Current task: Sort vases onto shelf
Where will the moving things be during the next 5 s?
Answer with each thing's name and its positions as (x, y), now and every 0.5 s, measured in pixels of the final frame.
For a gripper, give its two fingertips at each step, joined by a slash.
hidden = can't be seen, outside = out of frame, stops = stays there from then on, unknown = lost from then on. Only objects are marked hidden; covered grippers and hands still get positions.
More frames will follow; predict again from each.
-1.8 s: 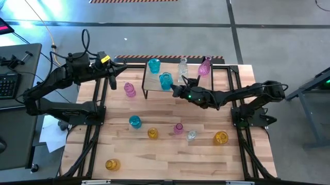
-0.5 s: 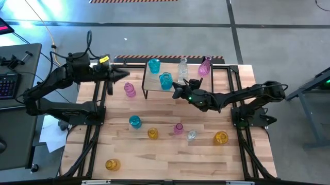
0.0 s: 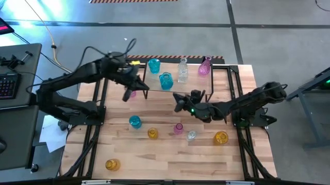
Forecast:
teal square glass vase: (166, 81) (166, 81) (166, 81) (167, 81) (166, 80) (164, 79) (163, 78) (157, 79) (154, 77) stops
robot's left gripper: (150, 89)/(150, 89) (162, 75)/(161, 78) (163, 76)/(161, 81) (166, 75)/(164, 79) (164, 75)/(163, 78) (163, 76)/(163, 77) (160, 75)/(159, 75) (155, 75)/(155, 76) (152, 73)/(152, 74) stops
robot's right gripper: (173, 94)/(173, 94) (175, 107)/(175, 107) (175, 110)/(175, 110) stops

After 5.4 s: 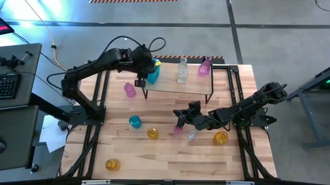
robot's left gripper: (150, 68)/(149, 72) (147, 67)/(148, 72) (125, 62)/(126, 67) (116, 67)/(117, 72) (111, 66)/(113, 71) (105, 66)/(107, 71) stops
robot's right gripper: (173, 111)/(173, 111) (172, 104)/(172, 104) (163, 93)/(163, 93) (142, 90)/(142, 90) (138, 90)/(138, 90) (138, 90)/(138, 90) (146, 87)/(146, 87) (148, 85)/(148, 85) (150, 83)/(150, 83) (153, 83)/(153, 83) (154, 81)/(154, 81)

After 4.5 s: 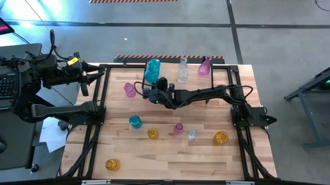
robot's left gripper: (104, 68)/(106, 73) (104, 68)/(106, 73) (104, 68)/(106, 73) (104, 68)/(106, 73) (120, 73)/(120, 78) (141, 70)/(142, 75) (142, 90)/(142, 95) (134, 106)/(133, 112) (127, 105)/(128, 110) (132, 109)/(132, 114) (123, 88)/(126, 91)
robot's right gripper: (153, 83)/(153, 83) (154, 81)/(154, 81) (154, 80)/(154, 80) (150, 87)/(150, 87) (184, 87)/(184, 87) (202, 98)/(202, 98) (201, 104)/(201, 104) (191, 105)/(191, 105) (196, 105)/(196, 105) (203, 110)/(203, 110) (210, 112)/(210, 112)

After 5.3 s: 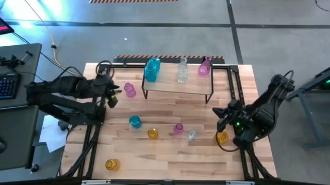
robot's left gripper: (120, 87)/(122, 91) (125, 85)/(126, 89) (128, 89)/(128, 93) (128, 89)/(128, 93) (127, 82)/(127, 86) (128, 85)/(129, 89) (127, 85)/(127, 89) (128, 85)/(128, 90) (129, 86)/(129, 91) (126, 87)/(126, 90) (123, 92)/(124, 93)

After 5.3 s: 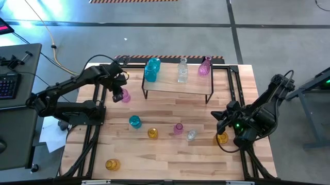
pink ribbed glass vase: (125, 95) (124, 94) (123, 93) (123, 97) (124, 101) (125, 104) (126, 99) (132, 94) (158, 93) (190, 87) (197, 88)
robot's left gripper: (122, 92)/(123, 94) (121, 91)/(122, 94) (120, 90)/(120, 90) (118, 92)/(119, 92) (118, 97)/(118, 97) (119, 102)/(120, 102) (120, 100)/(120, 101) (123, 91)/(123, 92) (154, 89)/(154, 89) (184, 84)/(184, 85) (191, 86)/(191, 87)
robot's right gripper: (211, 113)/(211, 113) (210, 114)/(210, 114) (210, 114)/(210, 114) (210, 114)/(210, 114) (212, 112)/(212, 112) (214, 110)/(214, 110) (216, 106)/(216, 106) (220, 104)/(220, 104) (222, 101)/(222, 101) (223, 115)/(223, 115) (218, 112)/(218, 112)

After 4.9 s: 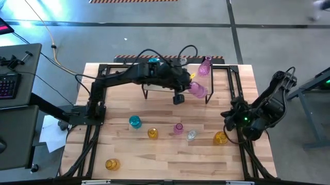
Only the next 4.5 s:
pink ribbed glass vase: (197, 89) (197, 83) stops
robot's left gripper: (191, 86)/(191, 86) (190, 80)/(190, 80) (190, 79)/(190, 80) (191, 81)/(191, 82) (191, 78)/(191, 79) (192, 79)/(192, 79) (189, 80)/(189, 80) (190, 79)/(190, 80) (190, 80)/(191, 81) (193, 80)/(193, 81)
robot's right gripper: (221, 114)/(221, 114) (212, 106)/(212, 106) (204, 97)/(204, 97) (203, 89)/(203, 89) (204, 83)/(204, 83) (203, 88)/(203, 88) stops

